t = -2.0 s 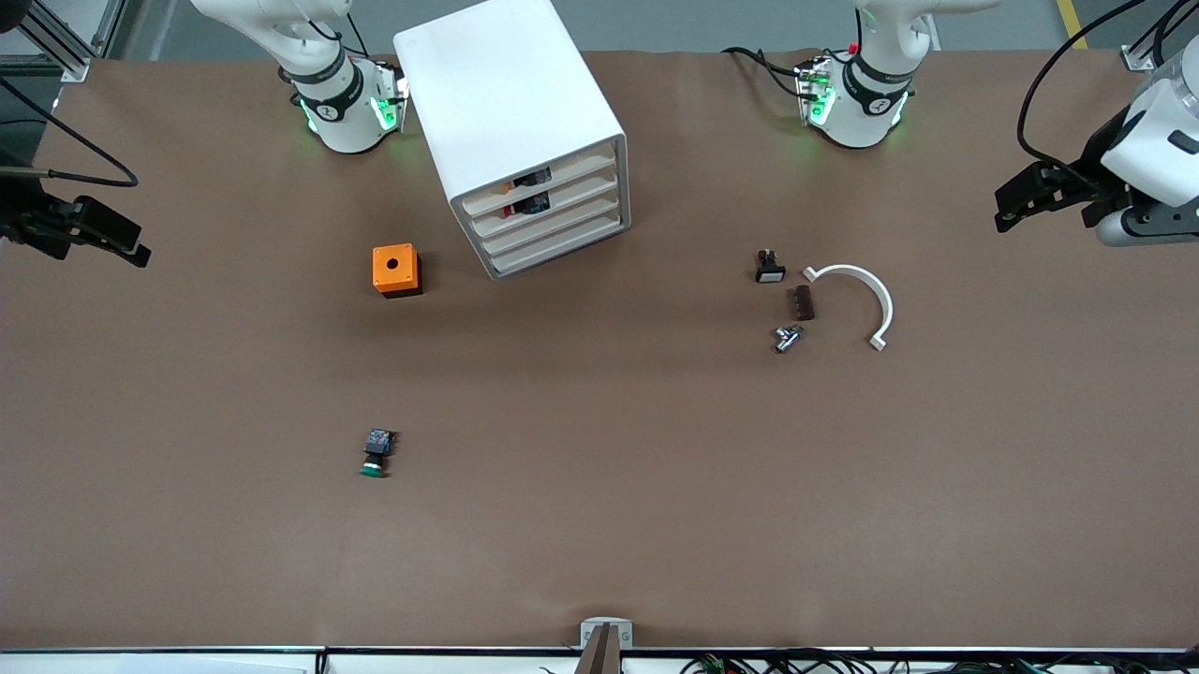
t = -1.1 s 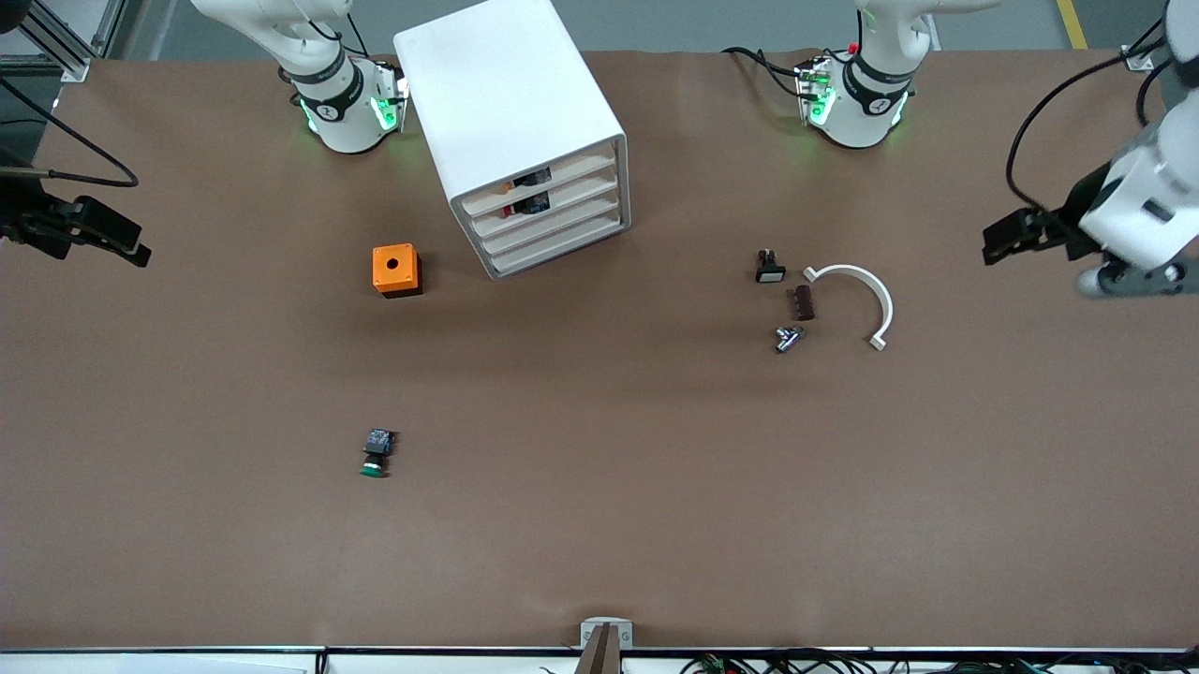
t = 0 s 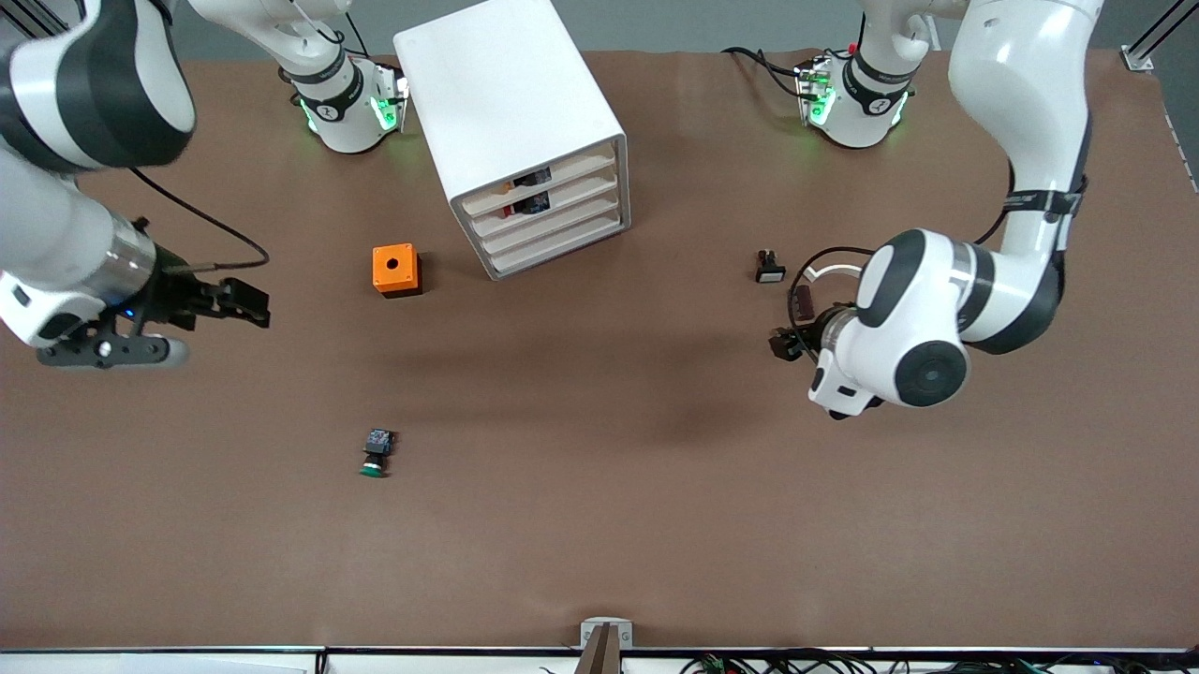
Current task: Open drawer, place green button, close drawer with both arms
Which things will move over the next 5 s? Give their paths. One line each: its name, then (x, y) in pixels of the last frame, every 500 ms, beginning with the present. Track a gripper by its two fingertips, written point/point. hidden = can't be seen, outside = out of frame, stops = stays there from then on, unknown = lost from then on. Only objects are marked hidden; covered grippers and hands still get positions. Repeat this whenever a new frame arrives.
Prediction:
green push button: (378, 453) (378, 453) (378, 453) (378, 453) (378, 453) (376, 451) (364, 447) (357, 437) (409, 398) (489, 352) (566, 307)
white drawer: (532, 176) (532, 176) (532, 176) (532, 176) (532, 176) (532, 176) (536, 185) (551, 221) (567, 258) (569, 264) (571, 270)
robot's left gripper: (783, 332)/(834, 309) (719, 317)/(754, 278) (659, 298)/(670, 252) (632, 289)/(628, 247) (602, 267)/(594, 235) (572, 226)/(565, 202) (572, 222)/(570, 217) (591, 270)/(589, 264) (611, 314)/(610, 308) (635, 351)/(627, 319) (686, 358)/(680, 312)
robot's right gripper: (196, 323)/(265, 320) (252, 395)/(314, 391) (312, 426)/(361, 436) (341, 453)/(384, 465) (363, 448)/(402, 458) (378, 434)/(398, 439) (362, 430)/(382, 436) (359, 416)/(379, 425) (420, 371)/(438, 387) (523, 329)/(533, 350) (578, 289)/(587, 310)

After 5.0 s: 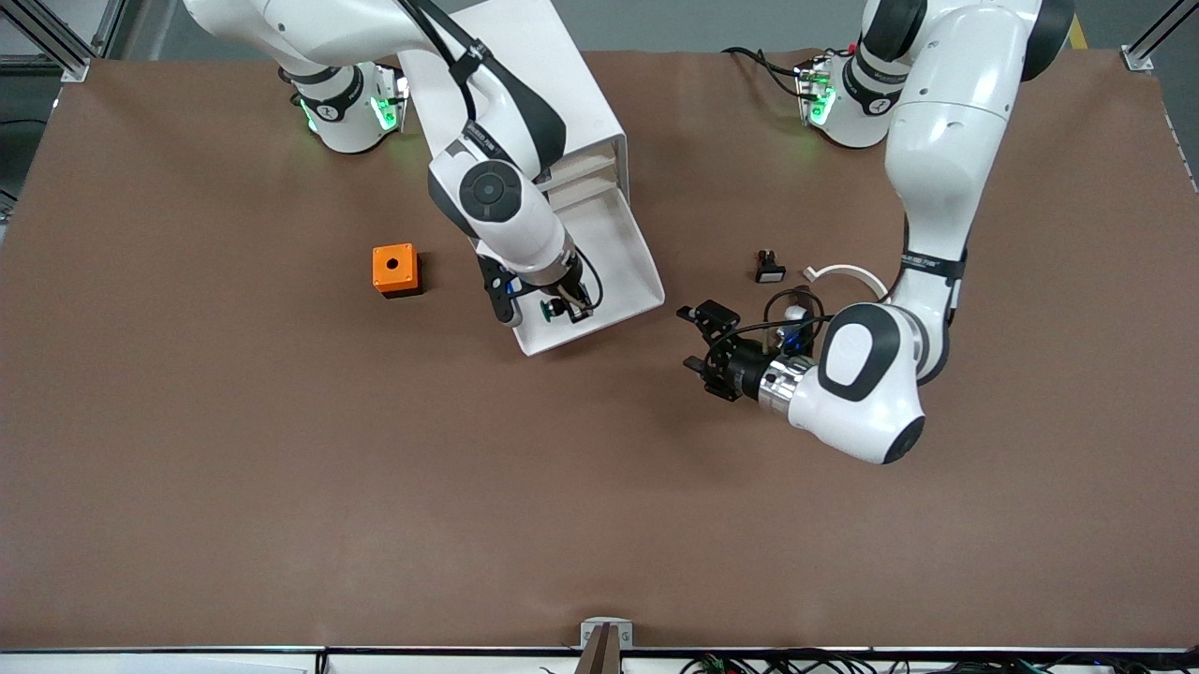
green push button: (566, 307) (568, 307) (571, 305) (571, 305) (571, 305) (571, 305) (571, 305) (571, 303) (554, 262) hidden hidden
white drawer: (571, 270) (571, 270) (571, 270) (571, 270) (571, 270) (571, 270) (571, 270) (571, 268) (553, 227) (538, 192) (532, 176)
robot's left gripper: (684, 358)/(678, 313) (708, 360)/(702, 313) (736, 377)/(732, 328) (757, 388)/(755, 336) (757, 396)/(760, 343) (717, 406)/(731, 354) (658, 387)/(695, 353) (592, 344)/(637, 325) (557, 304)/(602, 289) (531, 266)/(575, 250) (527, 249)/(570, 232)
robot's right gripper: (577, 290)/(586, 310) (580, 291)/(589, 311) (579, 285)/(594, 317) (504, 345)/(527, 390) (354, 378)/(394, 419) (223, 356)/(280, 381) (114, 297)/(181, 312) (115, 265)/(187, 272) (110, 263)/(181, 271) (96, 264)/(170, 267) (89, 265)/(165, 266)

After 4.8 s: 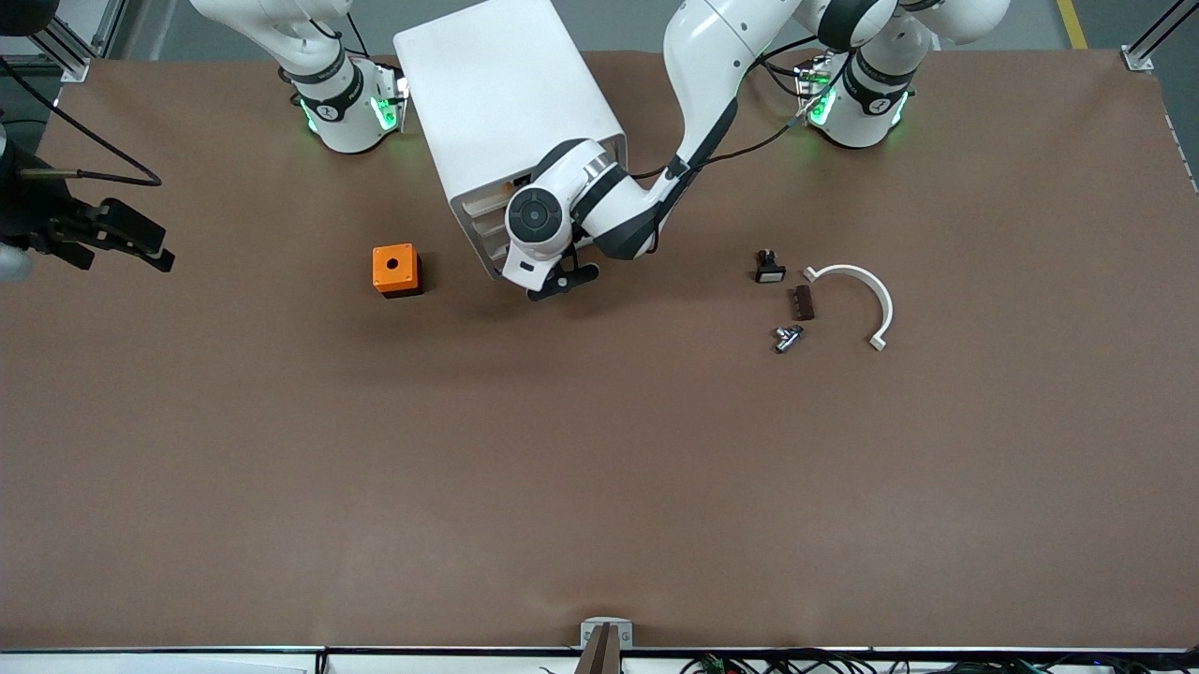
robot's left gripper: (527, 254)/(570, 237) (532, 259)/(575, 241) (612, 355)/(655, 327) (702, 389)/(751, 357) (826, 398)/(883, 365) (968, 363)/(1037, 334) (1037, 325)/(1114, 299) (1049, 279)/(1132, 264) (1069, 240)/(1148, 229) (1048, 223)/(1128, 214) (1039, 220)/(1118, 213)
robot's right gripper: (95, 265)/(170, 267) (77, 264)/(154, 264) (71, 264)/(149, 264) (71, 264)/(149, 263) (72, 253)/(149, 253) stops

